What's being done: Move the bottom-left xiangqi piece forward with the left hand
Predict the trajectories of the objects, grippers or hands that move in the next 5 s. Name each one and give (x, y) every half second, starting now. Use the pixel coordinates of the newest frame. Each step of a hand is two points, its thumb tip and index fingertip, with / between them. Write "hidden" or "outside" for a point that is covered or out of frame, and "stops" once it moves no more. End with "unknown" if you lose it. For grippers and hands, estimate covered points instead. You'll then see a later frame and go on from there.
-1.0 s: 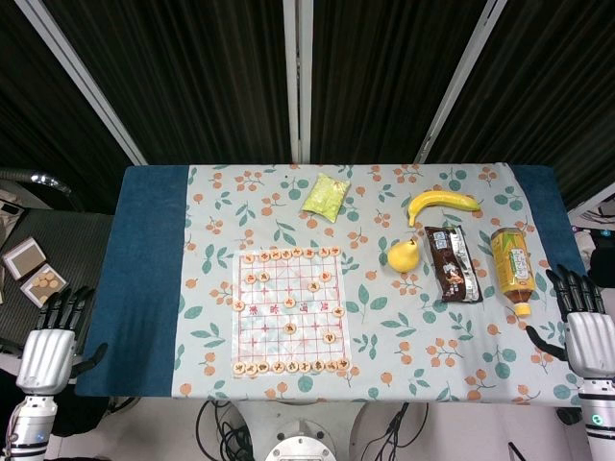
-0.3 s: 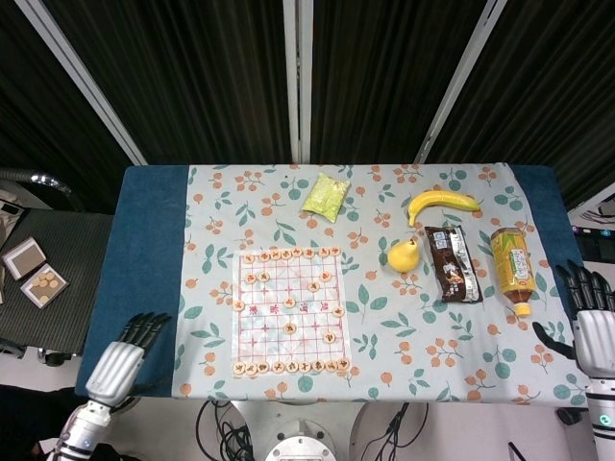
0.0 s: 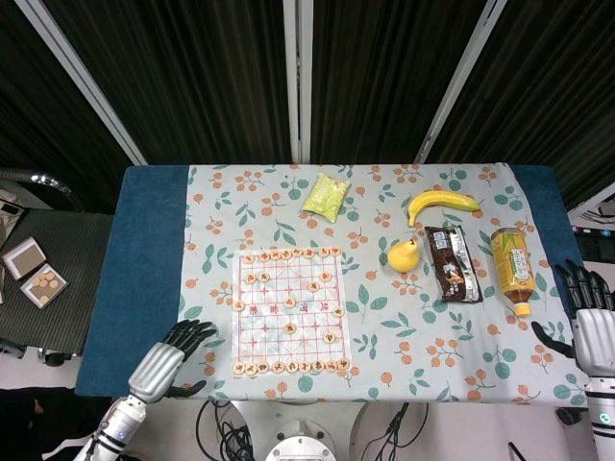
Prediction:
round wooden xiangqi piece: (239, 368) (239, 368) (239, 368) (239, 368) (239, 368) (239, 368) (238, 368) (236, 356) (237, 335) (241, 321) (241, 318)
left robot hand: (205, 382)/(216, 330) (223, 381)/(233, 349) (236, 382)/(246, 354) (237, 379)/(247, 355) (237, 376)/(246, 356) (237, 375)/(244, 359) (236, 375)/(240, 361) (234, 363)/(238, 349) (235, 342)/(238, 328) (239, 327)/(242, 313) (239, 324)/(242, 311)
right robot hand: (532, 323)/(555, 265) (534, 324)/(557, 266) (534, 326)/(557, 269) (537, 326)/(562, 269) (540, 326)/(566, 269) (540, 326)/(566, 270) (540, 327)/(565, 270) (538, 327)/(563, 269) (539, 324)/(565, 266) (543, 322)/(570, 265) (543, 323)/(570, 266)

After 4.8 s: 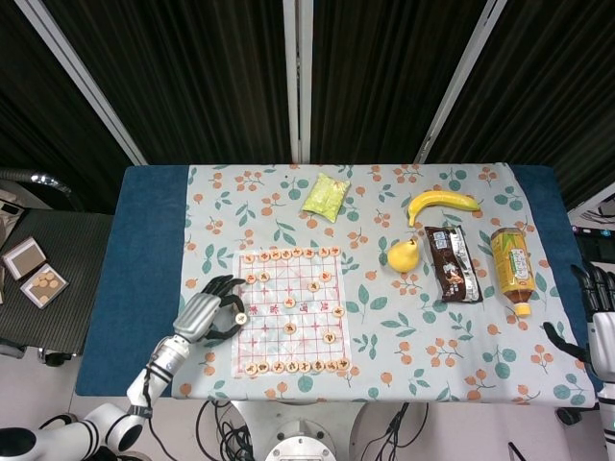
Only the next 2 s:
left robot hand: (239, 325)/(242, 311) (238, 324)/(241, 310) (236, 323)/(239, 309) (235, 324)/(241, 305) (148, 335)/(143, 289)
right robot hand: (544, 323)/(572, 266) (542, 324)/(568, 266) (543, 325)/(569, 266) (544, 325)/(571, 266) (539, 334)/(559, 279)

